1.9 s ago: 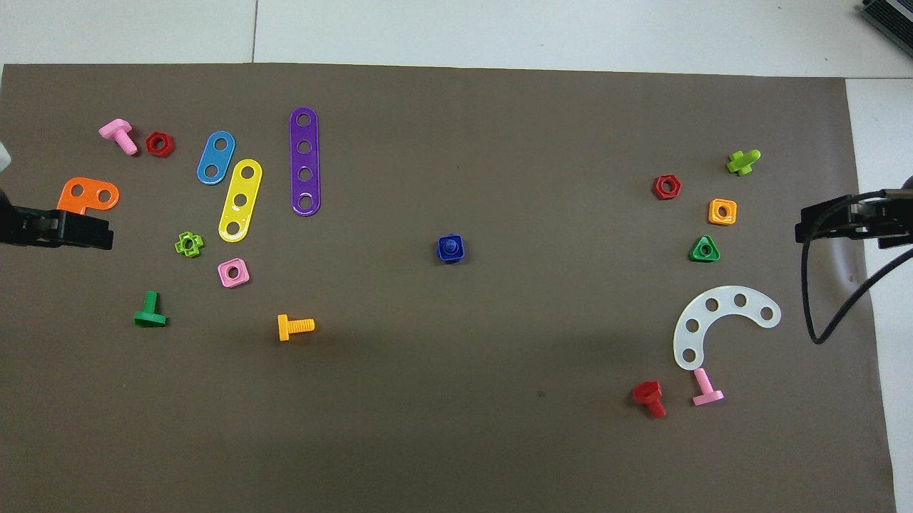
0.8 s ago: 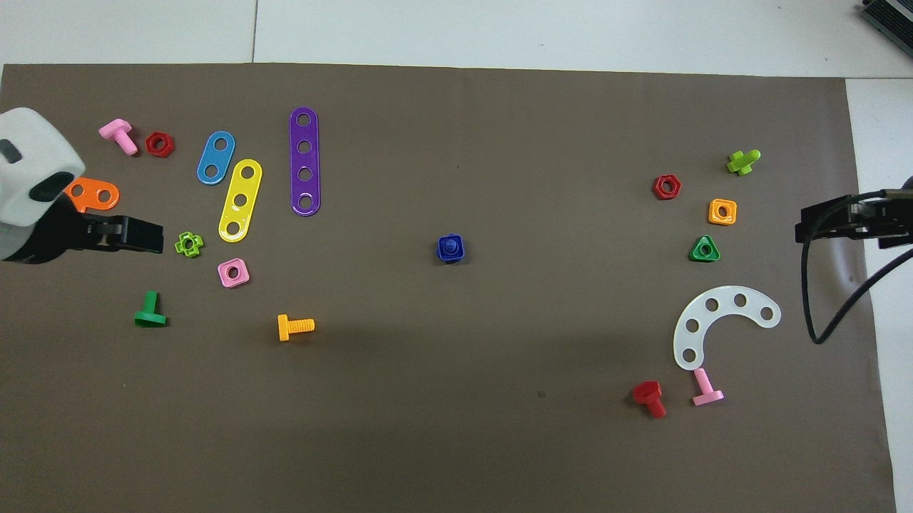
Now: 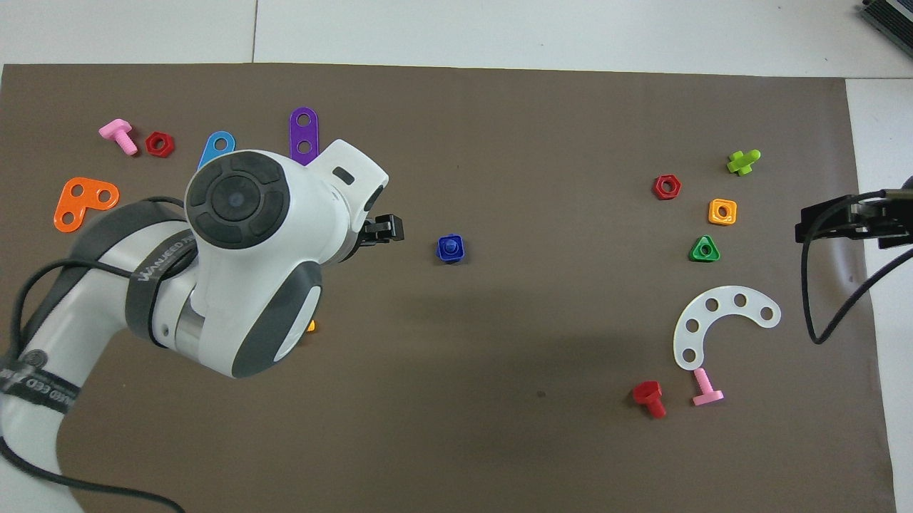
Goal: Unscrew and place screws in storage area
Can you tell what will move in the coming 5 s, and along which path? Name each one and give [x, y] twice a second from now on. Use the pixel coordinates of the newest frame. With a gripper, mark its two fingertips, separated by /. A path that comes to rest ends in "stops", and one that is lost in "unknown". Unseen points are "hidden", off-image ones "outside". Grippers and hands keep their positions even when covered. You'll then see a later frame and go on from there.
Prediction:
blue square nut: [451, 248] [451, 248] [451, 248] [451, 248] hidden hidden hidden hidden [414, 221] [338, 197] [293, 225]
robot's left gripper: [387, 236]/[329, 244] [448, 218]/[398, 229] [467, 214]/[424, 224] [469, 235]/[429, 242] [465, 242]/[431, 248] [462, 244]/[435, 249] [462, 245]/[437, 250] [461, 245]/[436, 250] [439, 223]/[413, 230] [353, 192]/[327, 195] [304, 223]/[279, 222]

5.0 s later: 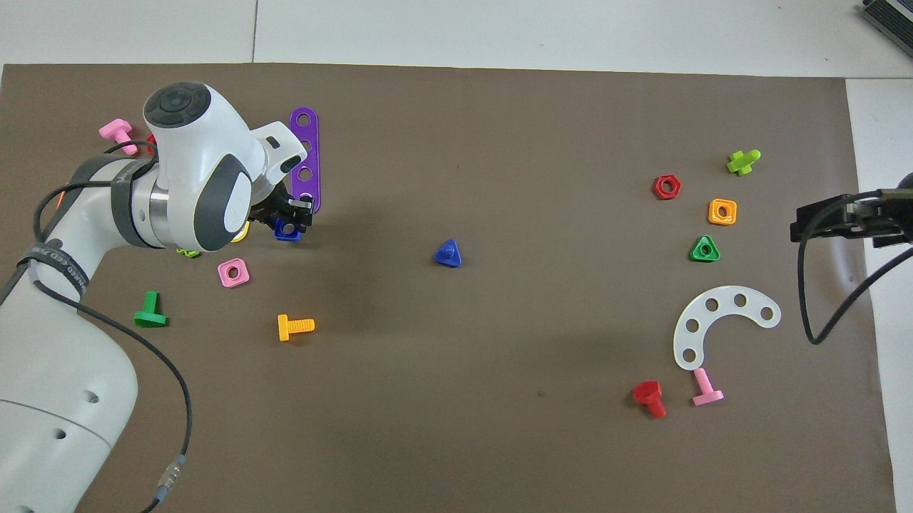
blue triangular-head screw: [448, 254] [448, 254] [448, 254] hidden hidden hidden hidden [486, 234] [600, 230] [653, 244] [657, 252]
robot's left gripper: [304, 227]/[279, 225] [306, 239]/[268, 235] [253, 221]/[207, 217] [171, 231]/[118, 229] [119, 246]/[55, 245] [111, 249]/[44, 250] [113, 248]/[38, 249] [112, 248]/[36, 249] stops
robot's right gripper: [873, 239]/[795, 234] [752, 233]/[678, 226] [526, 225]/[469, 214] [471, 249]/[421, 245] [467, 253]/[436, 254] [462, 251]/[439, 251] [458, 252]/[445, 252] [489, 227]/[478, 226] [628, 216]/[617, 215] [668, 243]/[657, 242] [673, 250]/[652, 248]

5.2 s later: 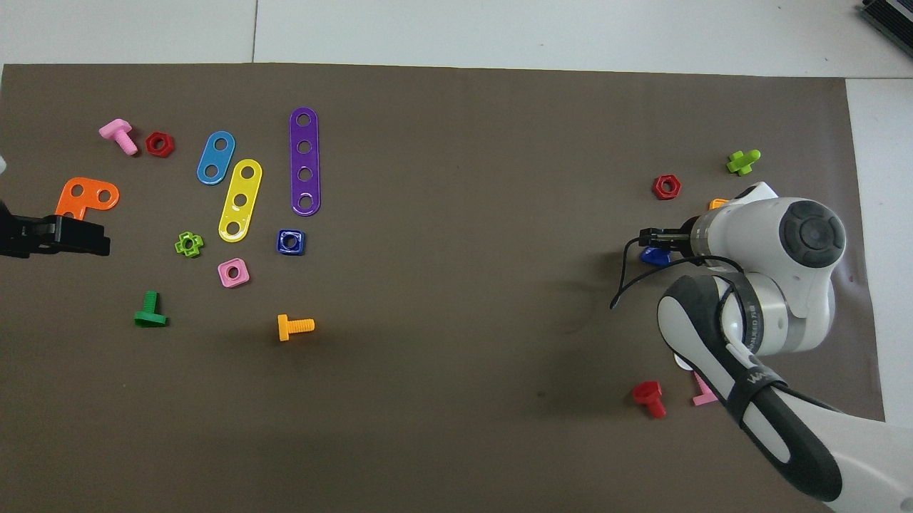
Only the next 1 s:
robot's right gripper: [683, 245]/[647, 241] [772, 216]/[710, 207] [870, 251]/[793, 237]

